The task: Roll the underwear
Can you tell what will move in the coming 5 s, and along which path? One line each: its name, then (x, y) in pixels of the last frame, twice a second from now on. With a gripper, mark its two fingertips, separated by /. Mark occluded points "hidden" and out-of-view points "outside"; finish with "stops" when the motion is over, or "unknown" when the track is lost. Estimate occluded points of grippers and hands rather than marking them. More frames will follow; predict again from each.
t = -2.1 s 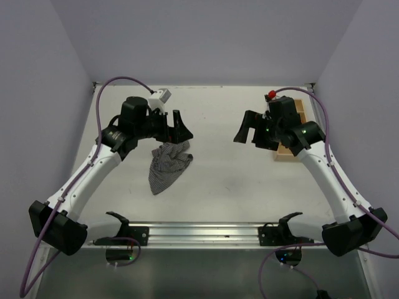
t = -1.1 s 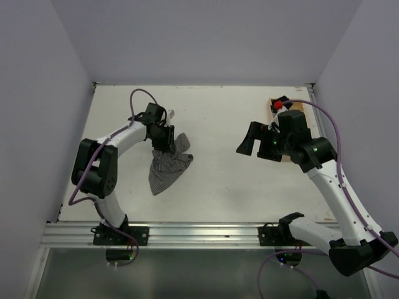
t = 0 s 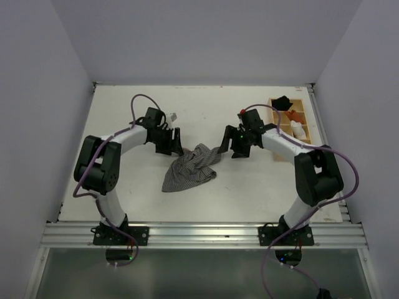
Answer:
grey striped underwear: (191, 168) (192, 164) (202, 133) (207, 126) (206, 129) (210, 110) (203, 157) (202, 162) (202, 162) (202, 161) (204, 151)
robot's left gripper: (171, 153)/(183, 153) (181, 153)/(181, 153) (172, 112)/(172, 112) (166, 108)/(167, 108) (167, 103)/(167, 103) (171, 94)/(171, 94) (158, 162)/(162, 162) (163, 142)/(171, 142) (164, 142)/(174, 143) (169, 141)/(173, 141) (172, 131)/(172, 131)
robot's right gripper: (219, 152)/(232, 156) (217, 156)/(218, 157) (236, 117)/(236, 117) (243, 118)/(243, 118) (242, 116)/(242, 116) (239, 110)/(239, 110) (229, 171)/(237, 169) (226, 165)/(234, 163) (235, 161)/(245, 160) (242, 164)/(250, 165) (243, 145)/(243, 145)

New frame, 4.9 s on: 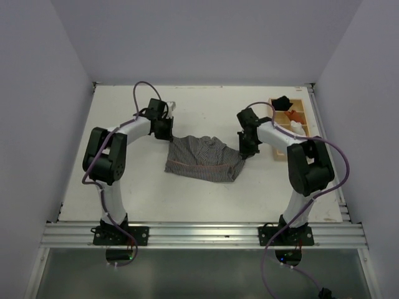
grey striped underwear: (203, 159) (208, 125) (204, 166) (199, 175) (200, 147) (200, 146) (195, 149) (193, 151) stops
robot's left gripper: (172, 139)/(172, 139) (165, 108)/(165, 108) (158, 137)/(158, 137) (164, 152)/(164, 152) (167, 122)/(169, 122) (156, 138)/(167, 137) (143, 156)/(154, 155) (162, 147)/(174, 148) (203, 168)/(214, 172) (213, 179)/(224, 184) (216, 182)/(221, 185)
robot's right gripper: (244, 158)/(244, 158) (250, 129)/(250, 129) (251, 151)/(251, 151) (233, 154)/(233, 154) (235, 128)/(240, 129) (235, 148)/(242, 149) (221, 172)/(227, 172) (226, 161)/(232, 163) (239, 146)/(244, 148) (242, 148)/(246, 149) (239, 145)/(241, 146)

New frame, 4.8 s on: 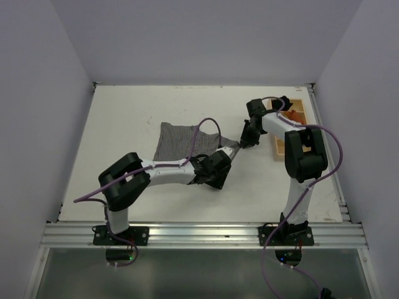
grey striped underwear: (192, 151) (192, 152) (191, 153) (191, 153) (190, 155) (191, 155) (201, 158) (214, 164) (218, 167) (213, 164) (207, 162)
robot's left gripper: (215, 181)/(223, 184) (213, 183)/(219, 186) (211, 184)/(218, 187) (210, 185)/(217, 188) (206, 182)/(215, 187) (212, 186)/(221, 191) (218, 190)/(218, 190) (233, 199)/(233, 199) (223, 199)/(224, 199) (202, 181)/(202, 181) (187, 181)/(187, 181)
robot's right gripper: (241, 146)/(243, 147) (240, 149)/(243, 151) (237, 150)/(241, 151) (238, 150)/(241, 151) (240, 152)/(240, 152) (240, 154)/(240, 154) (248, 157)/(248, 157) (266, 155)/(266, 155) (255, 144)/(256, 144) (230, 129)/(230, 129) (213, 126)/(213, 126)

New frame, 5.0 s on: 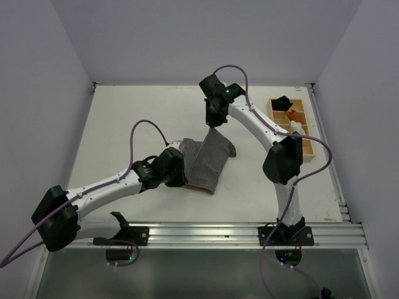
grey striped underwear: (206, 162) (204, 164) (209, 162) (219, 165) (221, 163) (211, 165) (208, 164) (208, 164) (209, 165) (210, 167) (211, 168)
robot's left gripper: (186, 181)/(186, 181) (184, 183)/(184, 183) (211, 180)/(212, 180) (228, 189)/(229, 190) (201, 184)/(201, 184) (184, 185)/(184, 185) (177, 179)/(180, 179) (174, 162)/(186, 162) (182, 169)/(188, 169) (192, 177)/(200, 177) (178, 184)/(184, 184)
robot's right gripper: (212, 126)/(212, 126) (210, 128)/(210, 128) (255, 130)/(256, 130) (273, 138)/(273, 138) (234, 128)/(234, 128) (210, 134)/(210, 134) (204, 135)/(205, 135) (211, 140)/(217, 140) (230, 149)/(235, 148) (235, 133)/(240, 133) (197, 169)/(201, 169)

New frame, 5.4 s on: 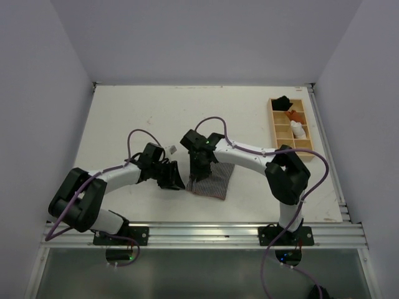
robot's left gripper: (179, 187)/(184, 187) (184, 183)/(189, 183) (187, 185)/(188, 185) (188, 186)/(188, 186) (188, 186)/(188, 186) (188, 188)/(188, 188) (187, 189)/(187, 189) (184, 190)/(186, 189) (178, 188)/(185, 188) (178, 186)/(189, 186) (185, 189)/(192, 189)
robot's right gripper: (193, 180)/(197, 180) (193, 185)/(197, 185) (194, 186)/(196, 186) (194, 185)/(194, 185) (194, 189)/(196, 189) (194, 187)/(194, 187) (191, 183)/(191, 183) (189, 187)/(189, 187) (187, 182)/(192, 182) (196, 149)/(201, 150) (197, 151)/(201, 152)

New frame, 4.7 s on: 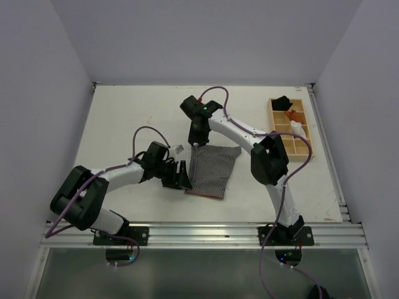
grey striped underwear: (212, 170) (212, 170) (212, 170) (212, 170) (211, 169) (208, 168) (205, 167) stops
robot's left gripper: (181, 187)/(192, 187) (186, 190)/(190, 190) (187, 191)/(189, 191) (188, 191)/(189, 191) (188, 191)/(189, 191) (188, 191)/(189, 191) (188, 191)/(189, 191) (184, 178)/(191, 178) (180, 157)/(188, 156) (180, 165)/(186, 164) (192, 167)/(197, 167)
robot's right gripper: (193, 145)/(198, 146) (197, 150)/(201, 151) (197, 153)/(201, 153) (196, 152)/(200, 152) (196, 151)/(196, 151) (193, 148)/(193, 148) (183, 148)/(183, 148) (188, 141)/(195, 142) (214, 159)/(219, 160) (222, 183)/(226, 183) (217, 176)/(218, 176)

